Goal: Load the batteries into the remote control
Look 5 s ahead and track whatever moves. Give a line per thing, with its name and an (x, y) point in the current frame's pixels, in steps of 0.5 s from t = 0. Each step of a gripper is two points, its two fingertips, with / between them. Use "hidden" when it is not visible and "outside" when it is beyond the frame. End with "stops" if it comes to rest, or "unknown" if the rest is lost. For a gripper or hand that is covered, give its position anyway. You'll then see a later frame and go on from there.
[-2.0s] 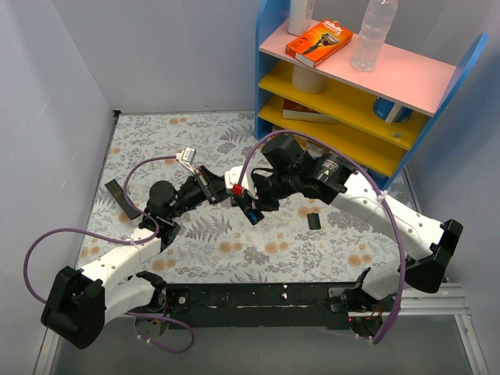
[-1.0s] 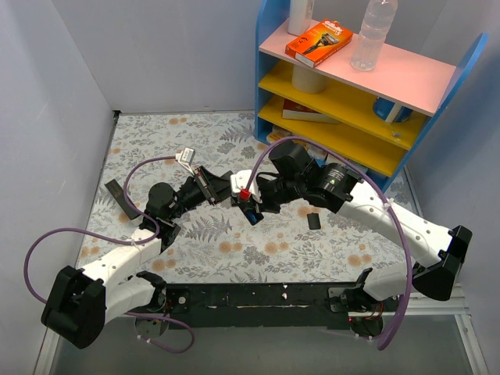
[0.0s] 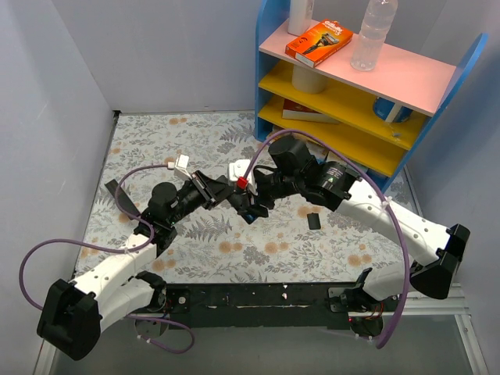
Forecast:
black remote with open battery compartment: (237, 199) (204, 191) (164, 187) (159, 194) (159, 197) (159, 198) (170, 198) (181, 198) (188, 198) stops
blue battery: hidden (195, 205) (195, 205) (195, 205) (193, 205) (194, 204) (235, 213) (273, 222) hidden hidden hidden
dark blue and purple battery: hidden (190, 209) (190, 209) (190, 209) (190, 208) (191, 208) (189, 214) (188, 219) (188, 217) (189, 213) (189, 209)
robot's left gripper: (236, 187)/(237, 185) (198, 180)/(200, 178) (154, 175)/(157, 172) (150, 184)/(153, 181) (150, 185)/(153, 183) (150, 186)/(154, 183) (161, 187)/(164, 184) (174, 186)/(177, 184) (182, 186)/(185, 184) stops
robot's right gripper: (237, 212)/(236, 193) (241, 180)/(251, 160) (224, 201)/(228, 187) (200, 207)/(202, 194) (198, 207)/(198, 198) (198, 203)/(198, 202) (236, 221)/(236, 220) (277, 228)/(279, 227) (274, 231)/(283, 229) (271, 236)/(279, 234) (267, 236)/(276, 234)

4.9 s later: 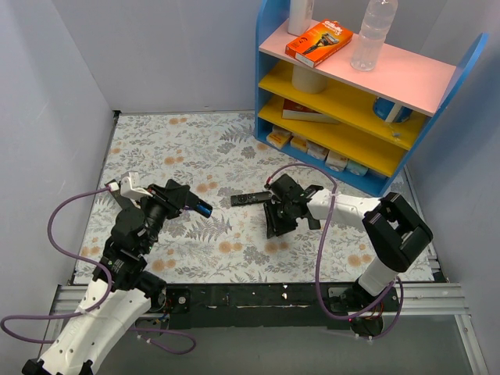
black remote with open battery compartment: (190, 198) (189, 199) (189, 199) (188, 200) (187, 200) (187, 200) (186, 199) (188, 200) (198, 208) (219, 220) (229, 219)
blue battery: hidden hidden hidden hidden (275, 223) (275, 223) (274, 223) (273, 222) (270, 229) (269, 220) (265, 213)
dark blue and purple battery: (189, 209) hidden (192, 193) (195, 183) (196, 173) (199, 162) (201, 150) (203, 139) (205, 128) (206, 120) hidden
robot's left gripper: (184, 186)/(187, 185) (183, 187)/(186, 185) (183, 187)/(186, 185) (182, 187)/(185, 186) (181, 187)/(184, 186) (180, 187)/(184, 186) (180, 186)/(183, 185) (181, 187)/(184, 185) (193, 196)/(196, 195) (217, 211)/(218, 210) (229, 208)/(230, 207)
robot's right gripper: (268, 236)/(276, 234) (275, 243)/(284, 241) (272, 239)/(280, 237) (262, 231)/(270, 229) (253, 223)/(260, 219) (271, 219)/(273, 210) (276, 222)/(277, 214) (277, 224)/(277, 219) (276, 232)/(276, 232) (275, 225)/(275, 225) (270, 216)/(270, 216)

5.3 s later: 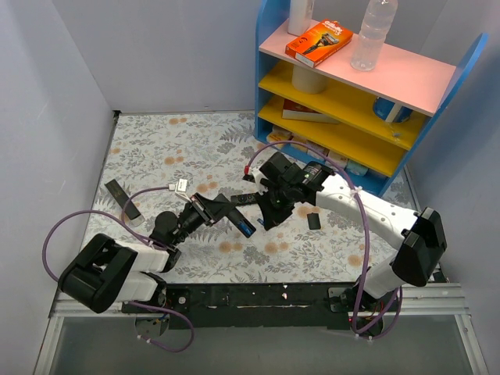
blue battery: (262, 223) (253, 222) (251, 223) (250, 224) (249, 223) (250, 224) (250, 225) (249, 225) (252, 226) stops
robot's right gripper: (267, 226)/(267, 226) (258, 227)/(258, 227) (258, 227)/(258, 227) (256, 229)/(256, 229) (257, 229)/(257, 229) (257, 228)/(257, 228) (258, 228)/(258, 228) (255, 230)/(259, 227) (249, 224)/(257, 217) (263, 222)/(267, 210) (269, 229)/(267, 219)

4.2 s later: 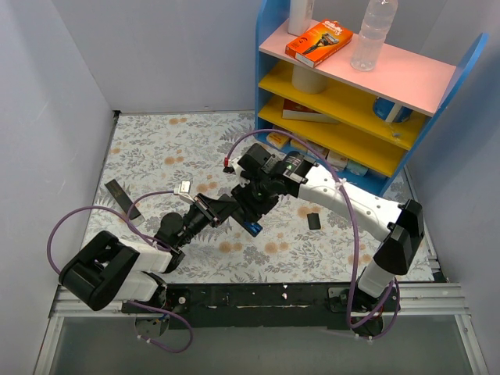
black remote with open battery compartment: (241, 216) (242, 214) (243, 213) (244, 212) (244, 211) (244, 210) (244, 210) (243, 211) (242, 210) (241, 208) (242, 205)
robot's left gripper: (239, 203)/(239, 201) (240, 202)/(241, 201) (243, 200)/(243, 198) (245, 198)/(245, 197) (245, 197)/(246, 196) (245, 198)/(246, 197) (244, 198)/(245, 196) (244, 199)/(245, 198) (243, 200)/(244, 199) (240, 196)/(241, 194) (242, 191)/(242, 190)
robot's right gripper: (248, 221)/(257, 213) (270, 226)/(270, 214) (266, 228)/(264, 221) (265, 232)/(264, 225) (264, 230)/(262, 224) (262, 228)/(262, 227) (260, 228)/(260, 228) (257, 230)/(257, 230) (252, 235)/(253, 232) (247, 216)/(250, 209) (253, 213)/(263, 203)

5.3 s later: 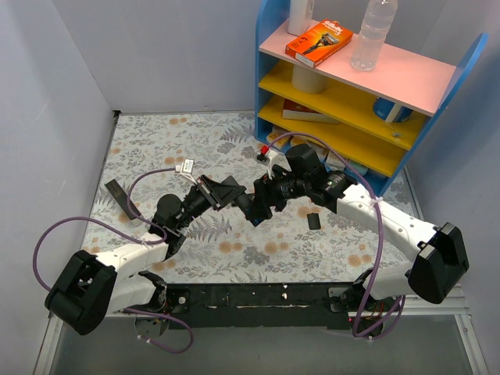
black remote with open battery compartment: (243, 201) (244, 201) (241, 203) (234, 211) (233, 216) (233, 218) (233, 218) (236, 217) (241, 214) (243, 209) (243, 208)
blue battery: (256, 217) (257, 218) (255, 220) (246, 224) (245, 228) (245, 230) (245, 229) (247, 228) (252, 225) hidden hidden
black battery cover: (314, 221) (314, 221) (314, 221) (314, 221) (314, 221) (314, 221) (313, 220) (304, 218) (286, 215) (255, 221) hidden
robot's left gripper: (244, 187)/(245, 186) (246, 187)/(246, 186) (245, 186)/(245, 186) (231, 198)/(233, 197) (231, 204)/(232, 202) (231, 207)/(232, 205) (231, 207)/(233, 205) (234, 206)/(235, 204) (240, 203)/(241, 201) (243, 197)/(244, 195) (243, 195)/(244, 193)
robot's right gripper: (246, 216)/(255, 206) (248, 213)/(250, 212) (248, 214)/(254, 208) (272, 194)/(290, 186) (308, 225)/(329, 225) (311, 226)/(327, 226) (307, 224)/(323, 223) (305, 225)/(315, 223) (284, 218)/(293, 213) (258, 223)/(265, 215) (254, 226)/(262, 218)

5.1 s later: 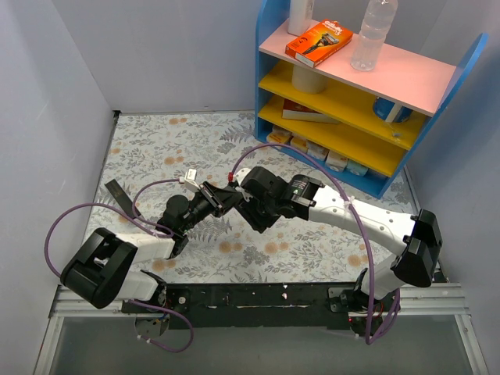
robot's left gripper: (243, 195)/(243, 193) (242, 194)/(243, 193) (242, 192)/(243, 190) (242, 193)/(242, 191) (245, 195)/(246, 193) (250, 194)/(250, 192) stops
robot's right gripper: (254, 226)/(262, 218) (254, 226)/(262, 218) (251, 229)/(263, 217) (243, 224)/(262, 204) (264, 234)/(267, 206) (261, 234)/(258, 209) (260, 236)/(256, 214) (258, 232)/(256, 215) (258, 230)/(255, 213) (257, 227)/(255, 211) (256, 228)/(254, 207)

